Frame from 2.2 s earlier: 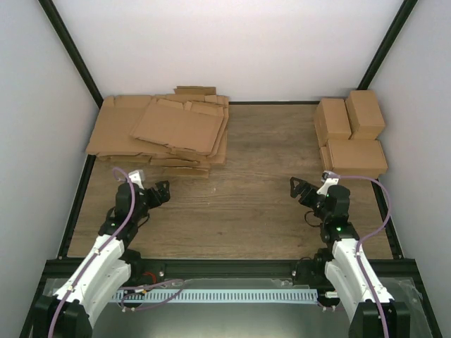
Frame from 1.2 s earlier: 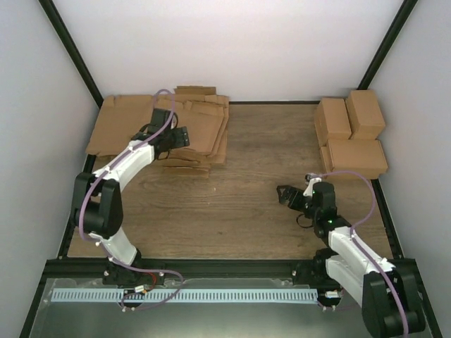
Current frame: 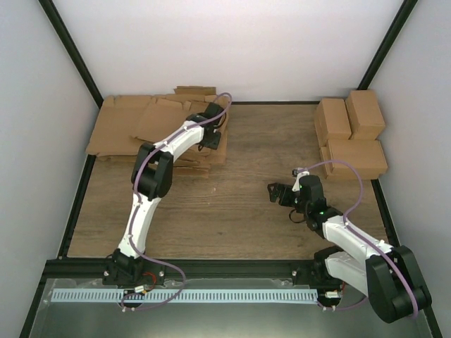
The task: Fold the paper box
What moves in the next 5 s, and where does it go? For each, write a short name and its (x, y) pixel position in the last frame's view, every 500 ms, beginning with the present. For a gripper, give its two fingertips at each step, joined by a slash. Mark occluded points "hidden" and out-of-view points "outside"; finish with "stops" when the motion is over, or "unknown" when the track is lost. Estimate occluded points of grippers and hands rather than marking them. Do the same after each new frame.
brown cardboard box blank: (179, 127) (178, 127) (192, 155) (201, 171) (203, 174) (203, 174) (203, 173) (195, 166) (192, 161) (197, 159) (199, 158)
robot's left gripper: (199, 139)/(211, 142) (201, 136)/(202, 136) (211, 138)/(212, 138) (223, 187)/(245, 191) (161, 179)/(184, 171) (164, 188)/(174, 179) (174, 176)/(174, 175) (169, 171)/(169, 171) (165, 170)/(165, 170) (167, 165)/(167, 165) (173, 165)/(173, 165)
robot's right gripper: (268, 186)/(289, 189) (268, 186)/(289, 189) (270, 185)/(291, 188) (271, 181)/(291, 189) (264, 192)/(278, 203) (259, 197)/(273, 206) (257, 201)/(269, 209) (243, 205)/(255, 214) (227, 200)/(239, 209) (228, 189)/(235, 198) (227, 188)/(231, 194)

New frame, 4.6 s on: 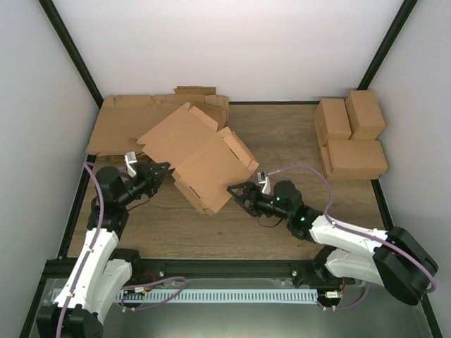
brown cardboard box blank: (198, 158) (200, 157) (200, 165) (207, 189) (212, 198) (226, 200) (232, 195) (235, 197) (237, 214) (237, 220) (239, 221)
robot's left gripper: (169, 165)/(169, 164) (173, 164)/(173, 164) (151, 171)/(160, 153) (110, 151)/(130, 135) (167, 151)/(184, 144) (182, 175)/(199, 168) (200, 200)/(217, 195) (185, 186)/(204, 180) (188, 169)/(205, 166) (198, 179)/(213, 176) (203, 179)/(218, 179)
robot's right gripper: (228, 189)/(235, 198) (229, 189)/(232, 193) (234, 176)/(234, 176) (254, 195)/(254, 195) (254, 192)/(254, 192) (260, 174)/(260, 174) (255, 154)/(255, 154) (254, 160)/(254, 160) (238, 177)/(238, 177) (234, 188)/(234, 188) (241, 196)/(242, 195)

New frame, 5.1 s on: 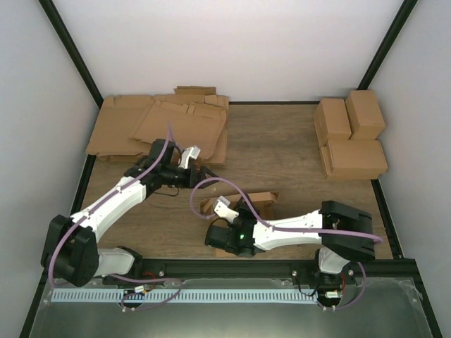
brown cardboard box blank: (240, 220) (242, 223) (234, 224) (233, 224) (232, 225) (234, 228) (236, 230) (237, 229) (239, 229) stops
robot's left gripper: (203, 180)/(218, 179) (206, 178)/(222, 178) (213, 186)/(228, 186) (215, 180)/(227, 180) (215, 186)/(225, 187) (218, 189)/(227, 191) (221, 190)/(229, 194) (217, 189)/(229, 194) (220, 196)/(230, 201) (225, 200)/(233, 205) (226, 199)/(234, 204)
robot's right gripper: (244, 196)/(245, 195) (236, 212)/(244, 199) (224, 219)/(238, 197) (231, 200)/(255, 188) (238, 186)/(253, 195) (239, 180)/(246, 192) (236, 187)/(238, 192) (239, 192)/(239, 192) (239, 196)/(239, 196) (245, 198)/(247, 201) (256, 195)/(262, 198)

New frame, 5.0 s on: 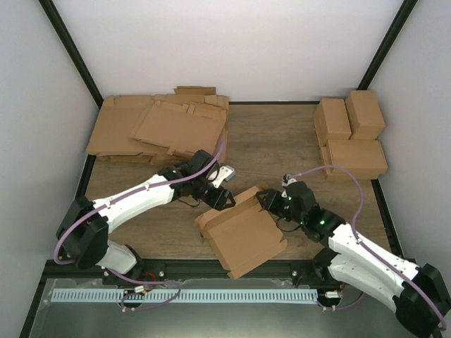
brown cardboard box blank: (241, 228) (241, 228) (242, 229) (242, 228) (243, 227) (245, 225) (245, 225) (246, 225) (247, 225) (248, 224) (246, 218)
robot's left gripper: (226, 199)/(234, 204) (226, 199)/(234, 204) (227, 200)/(236, 206) (228, 200)/(236, 206) (228, 198)/(236, 203) (227, 195)/(236, 200) (227, 194)/(237, 199) (228, 195)/(237, 200) (228, 195)/(237, 199) (229, 194)/(238, 198) (222, 190)/(233, 193)
robot's right gripper: (257, 194)/(263, 197) (271, 187)/(279, 191) (285, 176)/(293, 181) (270, 183)/(276, 188) (268, 184)/(272, 189) (263, 189)/(267, 192) (266, 193)/(274, 192) (266, 194)/(276, 191) (268, 190)/(276, 188) (264, 190)/(265, 189) (255, 187)/(255, 187)

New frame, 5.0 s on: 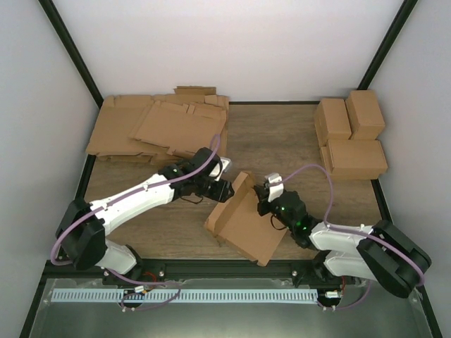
brown cardboard box blank: (246, 218) (243, 225) (242, 230) (244, 232) (245, 232) (246, 231) (248, 232) (247, 235) (245, 237) (243, 239) (241, 240)
robot's left gripper: (222, 189)/(233, 193) (216, 186)/(225, 188) (221, 192)/(230, 195) (226, 195)/(234, 199) (225, 195)/(234, 199) (226, 195)/(234, 198) (226, 196)/(234, 200) (227, 199)/(235, 203) stops
robot's right gripper: (254, 187)/(254, 187) (241, 190)/(241, 190) (235, 198)/(237, 198) (241, 204)/(250, 200) (254, 184)/(263, 183) (236, 181)/(242, 182) (233, 193)/(238, 191) (235, 197)/(240, 193) (238, 202)/(243, 197) (235, 203)/(239, 197) (235, 204)/(239, 198)

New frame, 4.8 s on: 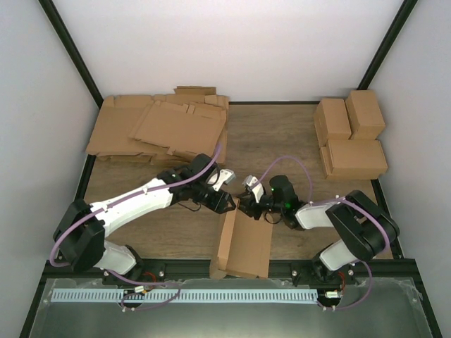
brown cardboard box blank: (241, 241) (241, 239) (241, 239) (235, 239) (232, 227) (234, 202) (237, 187) (240, 183) (239, 178) (231, 183) (223, 187)
robot's left gripper: (227, 203)/(234, 207) (222, 201)/(229, 204) (222, 202)/(229, 205) (220, 200)/(228, 204) (206, 190)/(225, 199) (179, 173)/(203, 177) (200, 192)/(216, 192) (210, 201)/(223, 203) (212, 192)/(212, 192) (201, 188)/(201, 188) (198, 192)/(198, 193)
robot's right gripper: (233, 204)/(236, 198) (233, 206)/(237, 199) (227, 209)/(230, 202) (224, 203)/(224, 202) (233, 189)/(234, 189) (262, 177)/(263, 177) (268, 171)/(269, 171) (271, 170)/(272, 170) (267, 172)/(271, 175) (256, 201)/(269, 202) (258, 192)/(274, 191)

